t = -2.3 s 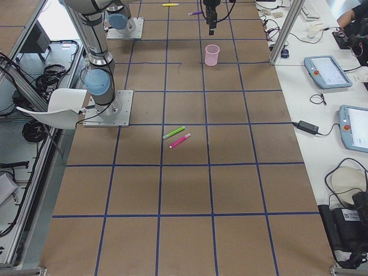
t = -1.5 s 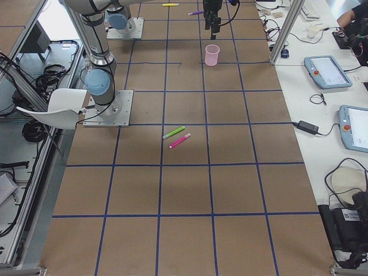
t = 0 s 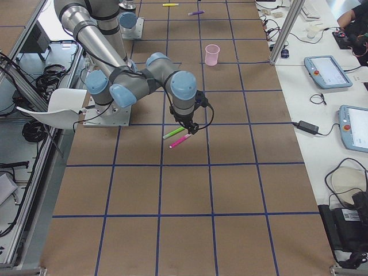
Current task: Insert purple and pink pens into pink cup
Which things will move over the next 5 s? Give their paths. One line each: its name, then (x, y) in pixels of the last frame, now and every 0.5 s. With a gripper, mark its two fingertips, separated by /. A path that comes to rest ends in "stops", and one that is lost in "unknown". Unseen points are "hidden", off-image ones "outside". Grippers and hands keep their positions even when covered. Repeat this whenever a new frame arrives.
pink pen: (180, 140) (180, 140) (180, 140) (180, 140) (180, 140) (180, 140) (180, 140) (180, 140) (189, 123) (201, 102) (209, 81)
left gripper: (193, 133)/(188, 130) (184, 144)/(180, 136) (179, 151)/(174, 139) (178, 153)/(173, 140) (177, 154)/(171, 141) (177, 152)/(172, 142) (177, 150)/(173, 142) (177, 148)/(174, 143) (187, 129)/(184, 125) (200, 107)/(197, 104) (210, 84)/(206, 82)

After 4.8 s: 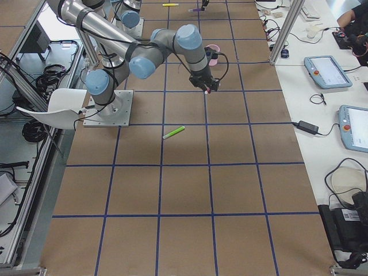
pink pen: (208, 89) (212, 67) (216, 46) (212, 43) (208, 45) (212, 53) stops
purple pen: (196, 10) hidden hidden hidden hidden hidden hidden hidden hidden (217, 20) (217, 30)
left gripper: (209, 93)/(205, 91) (212, 68)/(208, 67) (216, 44)/(211, 44) (211, 39)/(207, 39) (207, 39)/(202, 39) (211, 41)/(202, 41) (220, 39)/(207, 37) (221, 38)/(209, 35) (210, 41)/(204, 37) (202, 42)/(201, 38) (199, 41)/(198, 37)
right gripper: (203, 10)/(202, 8) outside outside outside outside outside outside outside outside (225, 14)/(224, 12) (224, 24)/(223, 22)

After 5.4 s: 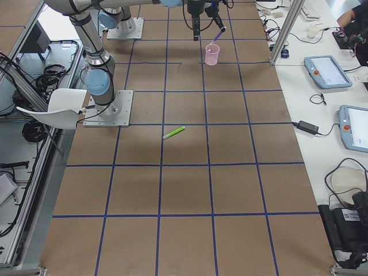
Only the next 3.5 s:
purple pen: (216, 38) (215, 41) (214, 45) (214, 47) (214, 50) stops
right gripper: (224, 32)/(223, 29) (222, 35)/(221, 33) (221, 39)/(220, 37) (221, 34)/(220, 31) (222, 27)/(221, 24) (222, 20)/(221, 16) (220, 14)/(219, 10) (219, 10)/(218, 7)

